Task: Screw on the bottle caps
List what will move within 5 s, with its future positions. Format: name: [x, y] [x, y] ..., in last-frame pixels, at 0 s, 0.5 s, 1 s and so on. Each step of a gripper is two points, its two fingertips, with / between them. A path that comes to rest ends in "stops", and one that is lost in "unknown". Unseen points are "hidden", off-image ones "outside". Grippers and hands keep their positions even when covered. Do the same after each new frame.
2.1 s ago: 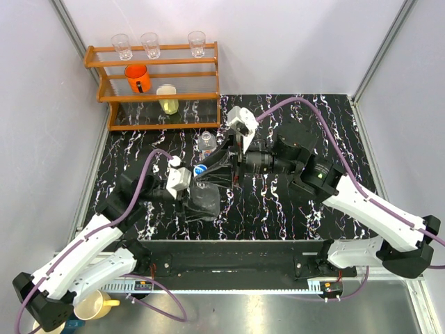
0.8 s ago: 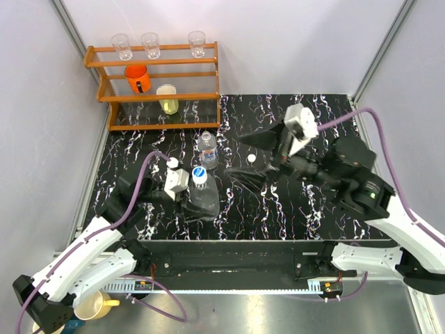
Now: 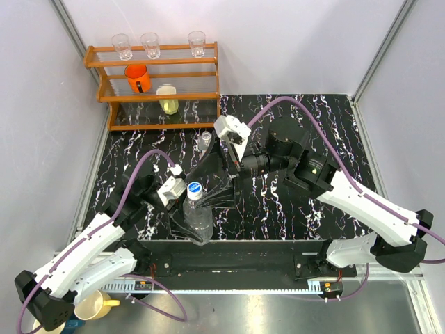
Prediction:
blue bottle cap: [195, 189] [195, 185] [198, 172] [199, 147] [193, 145] [193, 162] [194, 180] [195, 180] [198, 160] hidden [195, 161]
clear unlabeled bottle: [198, 217] [200, 213] [202, 198] [202, 175] [198, 172] [198, 190] [199, 207] [199, 206] [202, 188] [199, 172] [199, 180]
robot's left gripper: [214, 224]/[204, 239] [215, 221]/[206, 237] [218, 198]/[216, 215] [207, 172]/[214, 185] [207, 172]/[214, 186] [215, 210]/[209, 227] [214, 214]/[207, 230] [215, 213]/[208, 229] [216, 192]/[216, 208] [204, 168]/[212, 180] [208, 173]/[214, 187]
robot's right gripper: [195, 204]/[188, 177] [193, 198]/[189, 184] [194, 176]/[195, 167] [193, 147]/[198, 141] [195, 154]/[215, 138] [201, 187]/[201, 163] [193, 194]/[189, 177] [188, 190]/[185, 181] [190, 167]/[192, 159] [185, 143]/[194, 138] [206, 153]/[229, 136]

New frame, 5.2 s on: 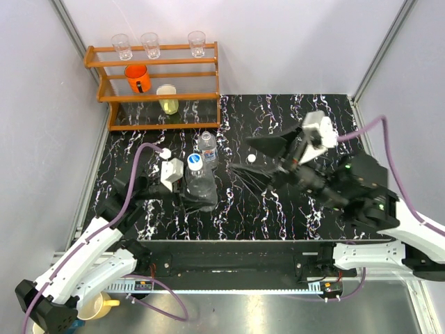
blue bottle cap: [195, 161] [192, 177] [191, 185] [192, 185] [192, 183] [192, 179] [193, 168] [193, 156] [193, 154] [185, 159] [174, 165]
clear unlabeled bottle: [200, 186] [197, 203] [195, 213] [196, 213] [197, 211] [198, 207] [198, 195] [197, 181] [197, 180] [192, 183] [184, 186]
robot's left gripper: [215, 186]/[215, 202] [212, 216]/[203, 232] [211, 219]/[202, 235] [212, 218]/[202, 234] [212, 215]/[204, 231] [213, 213]/[205, 230] [212, 188]/[213, 204] [207, 180]/[211, 195] [205, 179]/[211, 193] [197, 170]/[206, 197] [154, 136]/[177, 162]
robot's right gripper: [225, 165]/[241, 140] [197, 187]/[201, 161] [191, 199]/[186, 176] [183, 194]/[180, 183] [184, 195]/[180, 181] [183, 190]/[181, 180] [184, 167]/[187, 158] [186, 163]/[194, 151] [187, 162]/[193, 154] [192, 168]/[198, 160] [184, 173]/[190, 165]

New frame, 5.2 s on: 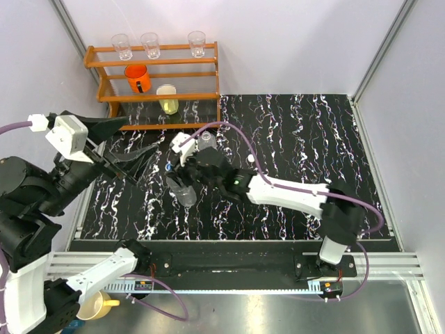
blue bottle cap: [170, 168] hidden hidden hidden hidden hidden hidden [140, 162] hidden hidden [140, 162]
clear unlabeled bottle: [181, 187] [156, 179] [149, 178] stops
robot's left gripper: [131, 118]/[159, 142] [141, 127]/[167, 147] [141, 129]/[167, 149] [144, 132]/[170, 150] [145, 131]/[170, 149] [145, 131]/[171, 148] [146, 132]/[171, 150] [150, 127]/[176, 144] [218, 133]/[234, 148] [248, 150]/[255, 156] [251, 153]/[255, 156]
robot's right gripper: [168, 172]/[173, 166] [141, 160]/[147, 154] [142, 165]/[147, 160] [139, 170]/[146, 162] [136, 175]/[149, 159] [137, 179]/[150, 160] [139, 181]/[152, 162] [153, 177]/[168, 154] [275, 165]/[296, 164] [290, 172]/[302, 173] [280, 173]/[298, 174]

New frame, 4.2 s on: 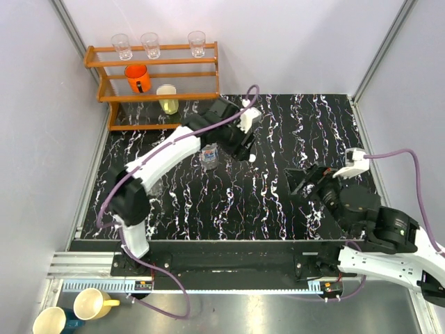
white bottle cap: [252, 158] [252, 158] [252, 158] [252, 158] [252, 158] [252, 157] [251, 149] [251, 141] [248, 140] [248, 144] [248, 146]
robot's left gripper: [238, 149]/[248, 159] [253, 150]/[257, 154] [249, 154]/[253, 157] [249, 154]/[252, 156] [248, 155]/[251, 157] [250, 159]/[250, 159] [264, 163]/[264, 163] [251, 131]/[251, 131] [248, 136]/[248, 136] [249, 142]/[249, 142] [249, 143]/[249, 143]
robot's right gripper: [284, 169]/[307, 172] [288, 172]/[300, 173] [281, 172]/[300, 172] [281, 172]/[299, 172] [279, 173]/[298, 173] [278, 172]/[296, 172] [268, 175]/[292, 165] [260, 167]/[283, 145] [246, 162]/[264, 142] [239, 156]/[256, 138] [240, 153]/[253, 139]

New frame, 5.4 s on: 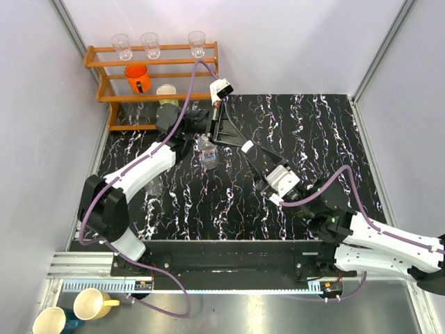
labeled water bottle: [208, 151] [208, 151] [208, 151] [208, 151] [210, 152] [222, 161] [230, 171] [224, 202] [226, 211] [226, 214] [226, 215]
white bottle cap: [247, 146] [246, 148] [262, 150] [266, 152] [265, 154] [270, 153] [278, 152] [283, 151] stops
robot's left gripper: [249, 144]/[249, 144] [250, 147]/[245, 142] [216, 119]/[222, 116] [201, 133]/[218, 140] [204, 135]/[218, 143] [224, 144]/[232, 151] [243, 158]/[247, 166] [247, 194]/[249, 199] [248, 196]/[252, 211] [245, 186]/[251, 208] [216, 199]/[224, 222]
robot's right gripper: [242, 151]/[251, 142] [243, 151]/[250, 143] [261, 152]/[268, 145] [259, 156]/[267, 148] [259, 156]/[266, 149] [264, 157]/[271, 149] [272, 154]/[279, 147] [277, 153]/[285, 146] stops

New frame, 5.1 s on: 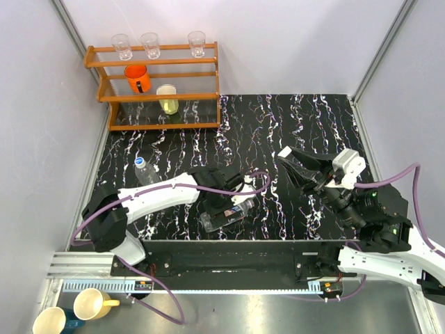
labeled water bottle: [226, 215] [226, 215] [226, 215] [225, 213] [217, 208] [204, 196] [203, 203] [206, 207] stops
white bottle cap: [284, 152] [280, 151] [280, 151] [281, 152] [273, 165] [256, 188] [244, 210] [238, 212] [239, 209] stops
robot's left gripper: [211, 203]/[219, 225] [212, 207]/[221, 227] [211, 213]/[220, 233] [213, 213]/[218, 228] [207, 203]/[211, 218] [188, 192]/[191, 211] [188, 193]/[186, 213] [194, 196]/[190, 216] stops
robot's right gripper: [278, 155]/[286, 147] [274, 154]/[282, 146] [274, 153]/[282, 146] [275, 155]/[282, 148] [274, 159]/[281, 152] [254, 192]/[258, 184] [240, 216]/[242, 208] [238, 217]/[240, 209] [241, 211]/[243, 203] stops

